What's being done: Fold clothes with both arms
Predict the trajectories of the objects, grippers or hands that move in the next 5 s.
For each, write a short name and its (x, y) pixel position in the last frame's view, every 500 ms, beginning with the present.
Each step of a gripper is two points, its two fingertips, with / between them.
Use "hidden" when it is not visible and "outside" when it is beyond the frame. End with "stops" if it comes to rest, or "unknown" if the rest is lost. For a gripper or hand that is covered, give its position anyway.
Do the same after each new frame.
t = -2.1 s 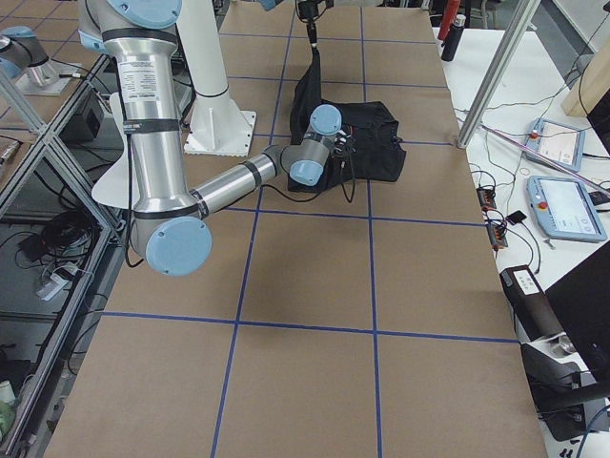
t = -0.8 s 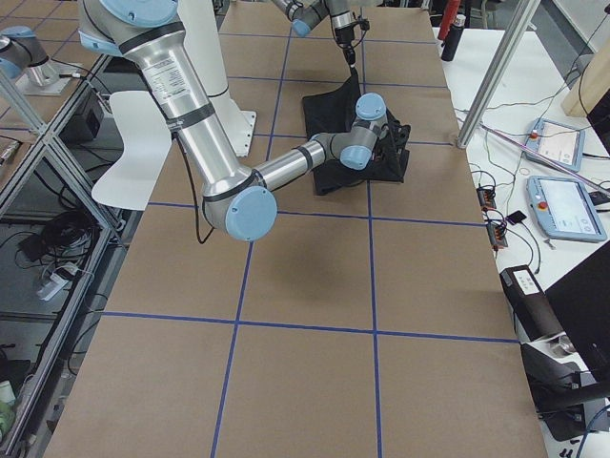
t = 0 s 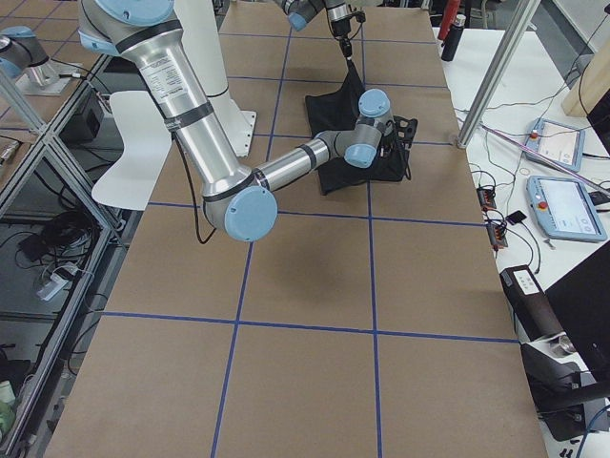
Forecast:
black T-shirt: (354, 139) (356, 139) (358, 138) (360, 138) (362, 138) (364, 137) (365, 137) (367, 139) (370, 141) stops
robot's left gripper: (349, 66)/(349, 66) (354, 72)/(354, 72) (361, 74)/(361, 74) (371, 75)/(371, 75) (378, 76)/(378, 76) (381, 76)/(381, 76) (384, 76)/(384, 76) (384, 76)/(385, 76) (379, 71)/(387, 75) (377, 65)/(384, 68) (376, 63)/(383, 65)
robot's right gripper: (390, 148)/(390, 149) (398, 148)/(398, 149) (402, 150)/(402, 151) (404, 153)/(404, 153) (408, 154)/(408, 155) (410, 158)/(409, 158) (410, 153)/(410, 154) (409, 149)/(409, 151) (406, 146)/(402, 163) (384, 157)/(379, 179) (355, 169)/(350, 190)

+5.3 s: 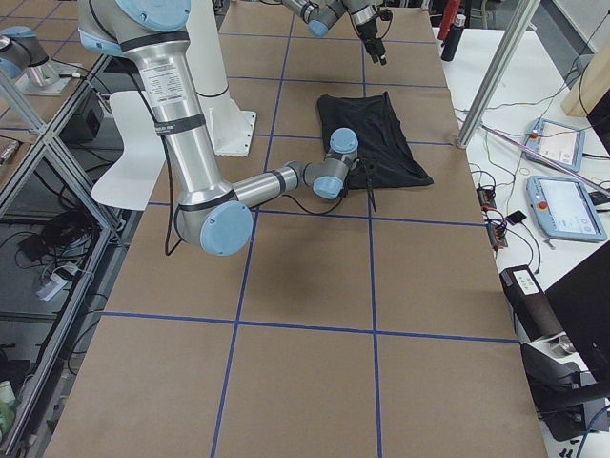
black T-shirt: (371, 142) (370, 142) (363, 143) (341, 146) (319, 149) (314, 151) stops
robot's left gripper: (376, 63)/(383, 65) (376, 63)/(383, 65) (376, 63)/(383, 65) (375, 62)/(382, 64) (372, 62)/(380, 64) (361, 69)/(367, 71) (338, 83)/(343, 86) (332, 93)/(337, 98) (334, 100)/(339, 105) (333, 103)/(337, 108) (331, 107)/(333, 109)
robot's right gripper: (350, 172)/(345, 193) (347, 180)/(345, 185) (337, 168)/(336, 169) (287, 155)/(287, 156) (259, 134)/(258, 135) (273, 117)/(266, 132) (314, 116)/(306, 139) (327, 114)/(320, 138) stops

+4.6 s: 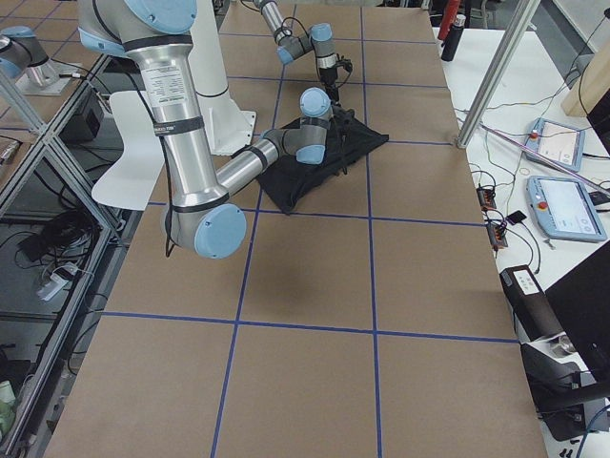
black T-shirt: (314, 151) (314, 151) (317, 148) (328, 140) (339, 136) (349, 134) (353, 133) stops
robot's left gripper: (331, 104)/(335, 109) (330, 106)/(332, 108) (337, 99)/(337, 100) (363, 93)/(363, 93) (388, 98)/(389, 99) (405, 100)/(405, 100) (409, 100)/(410, 100) (410, 94)/(416, 96) (409, 80)/(416, 83) (395, 72)/(400, 74) (391, 69)/(395, 69)
robot's right gripper: (331, 114)/(323, 137) (332, 113)/(324, 137) (332, 113)/(325, 137) (333, 114)/(325, 137) (333, 115)/(325, 138) (334, 116)/(326, 139) (336, 116)/(328, 140) (338, 117)/(331, 141) (341, 122)/(337, 146) (336, 127)/(336, 148) (333, 136)/(337, 154)

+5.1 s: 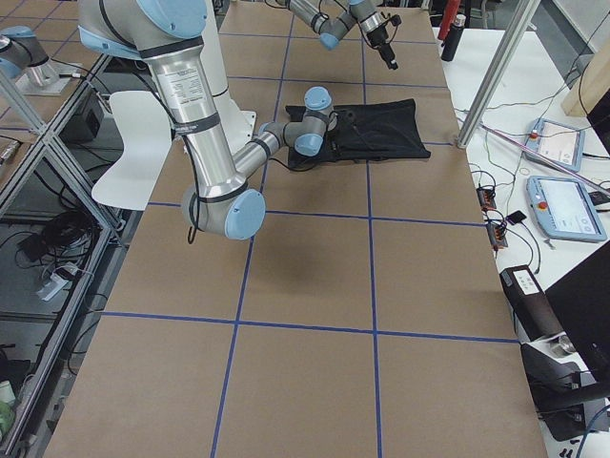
robot's right gripper: (333, 137)/(338, 155) (332, 146)/(335, 155) (325, 147)/(327, 154) (320, 150)/(322, 155) (320, 153)/(321, 155) (319, 153)/(320, 156) (318, 156)/(318, 157) (317, 161)/(317, 161) (311, 169)/(311, 169) (312, 163)/(315, 172) (320, 145)/(325, 163)

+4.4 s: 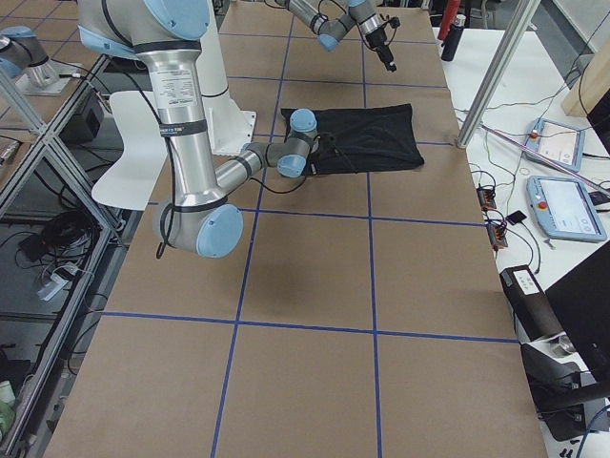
robot's right gripper: (311, 167)/(313, 173) (317, 149)/(323, 166) (332, 138)/(338, 155) (350, 139)/(355, 150) (356, 142)/(362, 151) (352, 145)/(359, 154) (347, 147)/(354, 156) (348, 143)/(355, 152) (347, 143)/(355, 153) stops

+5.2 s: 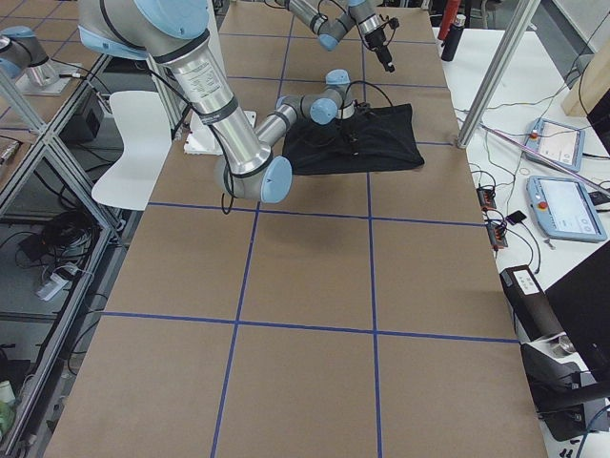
robot's right gripper: (347, 148)/(355, 158) (348, 152)/(354, 160) (349, 152)/(353, 157) (351, 154)/(351, 154) (352, 156)/(352, 156) (350, 165)/(350, 165) (350, 166)/(351, 168) (347, 156)/(353, 166) (333, 152)/(341, 166) (323, 158)/(331, 171) (319, 165)/(327, 179)

